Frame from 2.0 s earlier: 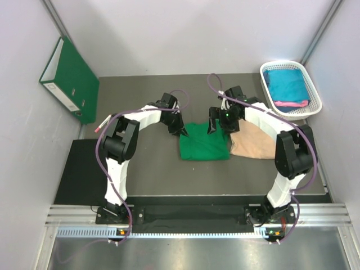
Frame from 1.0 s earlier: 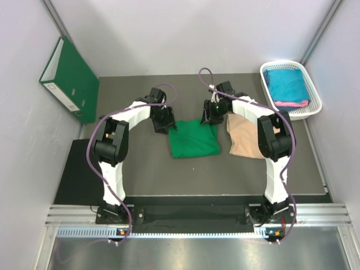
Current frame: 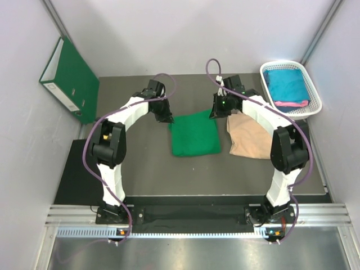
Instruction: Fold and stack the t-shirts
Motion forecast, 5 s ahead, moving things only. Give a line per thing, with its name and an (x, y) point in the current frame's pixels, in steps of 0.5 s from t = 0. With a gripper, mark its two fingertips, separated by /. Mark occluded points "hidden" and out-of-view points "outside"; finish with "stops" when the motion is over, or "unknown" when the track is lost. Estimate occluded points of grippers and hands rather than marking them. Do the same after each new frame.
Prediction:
green t-shirt: (195, 134) (196, 137) (196, 137) (195, 137) (191, 136) (199, 134) (214, 129) (244, 132) (256, 136) stops
robot's left gripper: (173, 122)/(173, 122) (169, 124)/(180, 120) (163, 123)/(178, 118) (162, 128)/(178, 122) (160, 130)/(176, 124) (147, 113)/(163, 105) (149, 116)/(165, 108) (151, 118)/(166, 110) (153, 119)/(168, 111) (156, 119)/(171, 112) (215, 113)/(225, 109)
robot's right gripper: (211, 118)/(211, 118) (213, 128)/(217, 129) (211, 128)/(225, 129) (208, 140)/(220, 140) (202, 135)/(202, 135) (216, 135)/(217, 135) (224, 122)/(225, 122) (267, 126)/(267, 127) (277, 142)/(278, 142) (271, 135)/(292, 139) (267, 120)/(287, 127)

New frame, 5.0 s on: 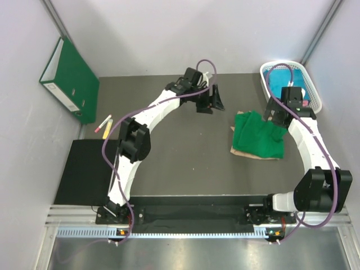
robot's left gripper: (212, 112)/(224, 109) (235, 116)/(235, 116) (237, 122)/(237, 122) (226, 126)/(226, 126) (221, 130)/(221, 130) (219, 128)/(219, 128) (219, 129)/(219, 129) (218, 130)/(218, 130) (217, 130)/(217, 130) (212, 134)/(212, 134) (182, 123)/(196, 118)
robot's right gripper: (268, 120)/(289, 127) (257, 128)/(275, 135) (256, 130)/(274, 136) (255, 115)/(273, 121) (247, 116)/(257, 119) (249, 115)/(257, 117) (253, 115)/(256, 116) (254, 115)/(254, 115) (239, 112)/(239, 112) (224, 118)/(239, 120) (224, 117)/(224, 117)

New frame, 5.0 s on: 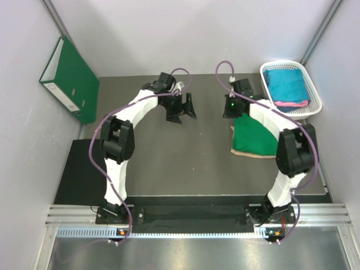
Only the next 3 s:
green t-shirt: (258, 134) (259, 135) (264, 137) (283, 141) (303, 145) stops
beige t-shirt: (257, 136) (258, 136) (262, 138) (281, 143) (300, 147) stops
robot's left gripper: (182, 123)/(196, 118) (167, 123)/(181, 117) (167, 122)/(182, 116) (168, 122)/(182, 116) (168, 122)/(183, 116) (161, 122)/(176, 118) (132, 123)/(150, 122)
robot's right gripper: (223, 117)/(223, 117) (224, 129)/(224, 129) (239, 137)/(239, 137) (259, 143)/(259, 143) (278, 149)/(278, 149) (264, 128)/(281, 131) (224, 110)/(243, 107)

